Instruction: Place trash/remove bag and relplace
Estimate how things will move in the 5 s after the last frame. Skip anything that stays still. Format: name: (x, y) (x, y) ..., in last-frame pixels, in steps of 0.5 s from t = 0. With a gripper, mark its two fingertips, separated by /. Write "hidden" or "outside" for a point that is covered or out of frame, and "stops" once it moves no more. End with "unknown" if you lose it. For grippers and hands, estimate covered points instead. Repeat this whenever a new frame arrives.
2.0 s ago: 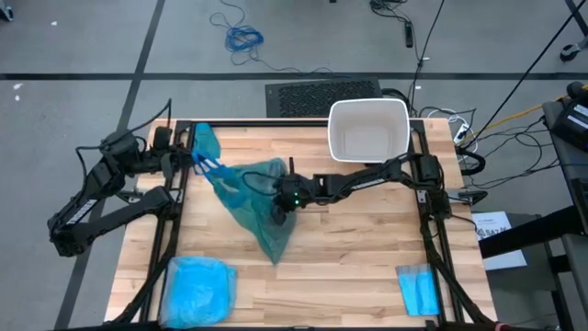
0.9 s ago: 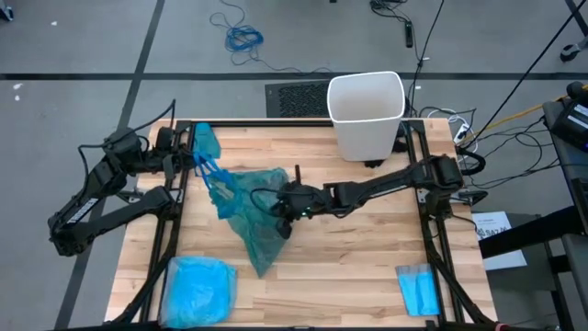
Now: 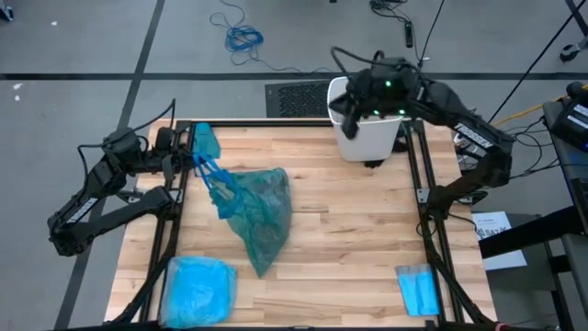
white trash bin: (366, 116) (366, 116) (366, 117) (367, 156) (403, 204) (401, 223) stops
filled teal trash bag: (254, 213) (254, 213) (254, 213) (254, 213) (254, 213) (254, 213) (254, 213) (252, 206) (246, 187) (266, 164) (292, 153)
robot's left gripper: (214, 159)/(214, 159) (214, 161)/(214, 161) (214, 162)/(214, 162) (214, 162)/(214, 162) (214, 159)/(214, 159) (214, 159)/(214, 159) (214, 158)/(214, 158) (211, 150)/(211, 150) (224, 122)/(224, 122) (289, 84)/(289, 84) (280, 107)/(280, 107)
robot's right gripper: (328, 106)/(328, 105) (355, 130)/(359, 117) (350, 129)/(354, 121) (353, 155)/(353, 154) (385, 228)/(385, 228) (376, 247)/(378, 240) (361, 212)/(367, 198) (323, 128)/(323, 128) (291, 134)/(291, 134) (311, 124)/(311, 124) (311, 122)/(311, 122)

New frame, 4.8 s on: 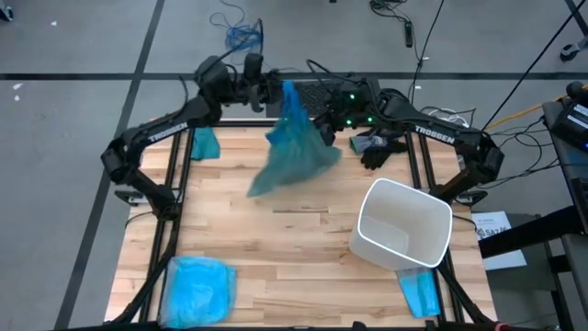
filled teal trash bag: (295, 150) (287, 157) (280, 164) (272, 166) (265, 171) (279, 175) (307, 168) (305, 175) (287, 179) (256, 181) (231, 188)
robot's left gripper: (299, 85)/(299, 85) (240, 113)/(240, 113) (238, 129)/(238, 129) (262, 121)/(262, 121) (263, 114)/(263, 114) (286, 98)/(286, 98) (289, 106)/(289, 106) (240, 162)/(240, 162) (224, 153)/(224, 153) (209, 141)/(209, 141) (216, 122)/(216, 122)
robot's right gripper: (310, 125)/(310, 125) (307, 129)/(307, 129) (290, 159)/(290, 159) (289, 167)/(289, 167) (286, 162)/(286, 162) (298, 120)/(298, 120) (300, 116)/(300, 116) (297, 148)/(297, 148) (294, 175)/(294, 175) (291, 178)/(291, 178) (282, 161)/(282, 161)

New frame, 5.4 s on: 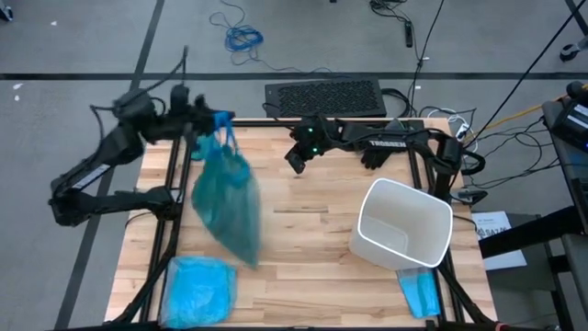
filled teal trash bag: (227, 196) (285, 160) (291, 170) (248, 163) (214, 168) (214, 172) (212, 177) stops
robot's left gripper: (230, 116)/(230, 116) (261, 82)/(261, 82) (257, 117)/(257, 117) (167, 100)/(167, 100) (193, 112)/(193, 112) (221, 157)/(221, 157) (222, 175)/(222, 175) (226, 172)/(226, 172) (226, 149)/(231, 151) (201, 141)/(210, 146) (196, 168)/(202, 174)
robot's right gripper: (285, 158)/(285, 158) (292, 132)/(292, 132) (300, 132)/(300, 132) (297, 138)/(297, 138) (291, 146)/(291, 146) (290, 147)/(290, 147) (290, 148)/(290, 148) (290, 148)/(290, 148) (290, 148)/(290, 148) (284, 156)/(286, 153) (285, 161)/(286, 155)

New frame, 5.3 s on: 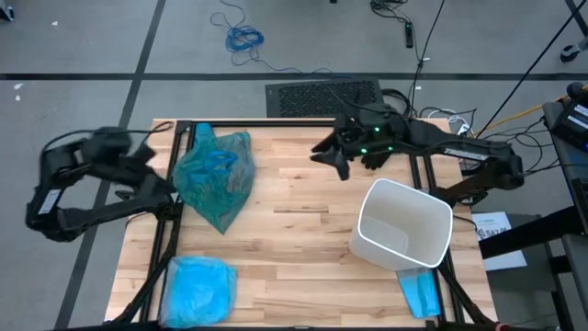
empty light blue trash bag: (198, 292) (198, 292) (198, 292) (198, 292) (199, 292) (200, 292) (200, 291) (200, 291) (201, 291) (220, 279) (278, 204)
robot's left gripper: (178, 187)/(182, 190) (224, 176)/(225, 182) (223, 239)/(225, 249) (210, 268)/(210, 281) (208, 280)/(208, 287) (224, 272)/(224, 272) (223, 265)/(223, 266) (218, 258)/(222, 272) (218, 263)/(219, 267) (240, 257)/(240, 257) (257, 177)/(257, 177)
robot's right gripper: (309, 157)/(310, 151) (313, 159)/(313, 153) (318, 166)/(319, 159) (320, 168)/(321, 161) (323, 170)/(323, 163) (323, 170)/(323, 163) (334, 168)/(334, 161) stops

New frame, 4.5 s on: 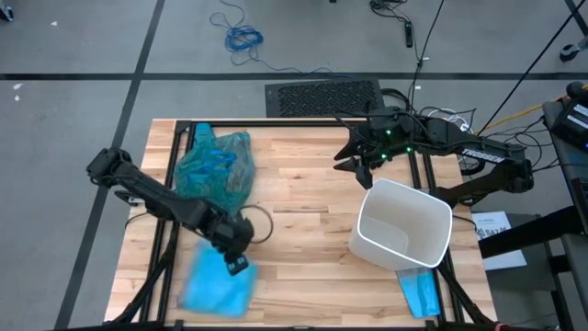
empty light blue trash bag: (220, 279) (278, 204) (283, 195) (288, 187) (286, 180) (290, 183) (297, 184) (288, 188) stops
robot's left gripper: (240, 257)/(240, 257) (257, 177)/(257, 177) (238, 185)/(238, 185) (251, 163)/(251, 163) (254, 143)/(254, 143) (259, 155)/(259, 155) (266, 156)/(266, 156) (252, 160)/(253, 162) (238, 200)/(238, 203) (246, 216)/(245, 219) (254, 218)/(253, 221)
robot's right gripper: (334, 167)/(334, 160) (335, 165)/(336, 158) (339, 161)/(340, 153) (327, 171)/(327, 164) (308, 181)/(309, 175) (294, 173)/(296, 166) (293, 169)/(295, 163) (286, 178)/(288, 173) (283, 172)/(284, 170) (279, 168)/(279, 163) (289, 152)/(288, 145)

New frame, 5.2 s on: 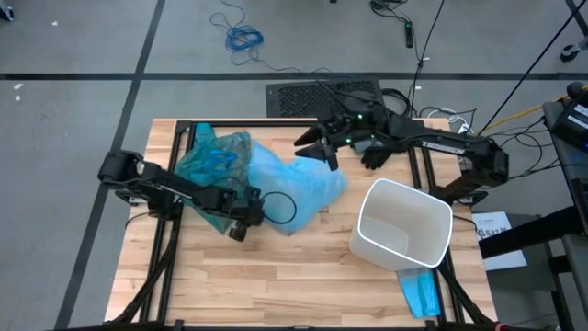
white trash bin: (401, 223) (401, 223) (401, 223) (401, 223) (401, 223) (398, 225) (378, 220) (341, 202) (316, 192) (310, 194) (305, 195)
empty light blue trash bag: (292, 188) (293, 178) (293, 167) (276, 174) (252, 184) (225, 198) (219, 207) (221, 212) (220, 214) (216, 212) (213, 210)
robot's left gripper: (257, 214)/(256, 217) (280, 204)/(280, 204) (264, 143)/(264, 143) (230, 135)/(230, 135) (198, 155)/(198, 155) (191, 159)/(191, 159) (191, 164)/(191, 164) (195, 173)/(195, 173) (195, 177)/(195, 177) (193, 179)/(193, 179) (174, 174)/(174, 174)
robot's right gripper: (294, 152)/(293, 145) (305, 157)/(305, 148) (322, 155)/(323, 146) (381, 170)/(384, 161) (407, 187)/(409, 180) (395, 193)/(398, 185) (343, 171)/(343, 171) (318, 136)/(318, 136) (300, 155)/(300, 155) (295, 153)/(298, 147) (299, 145)/(304, 136)

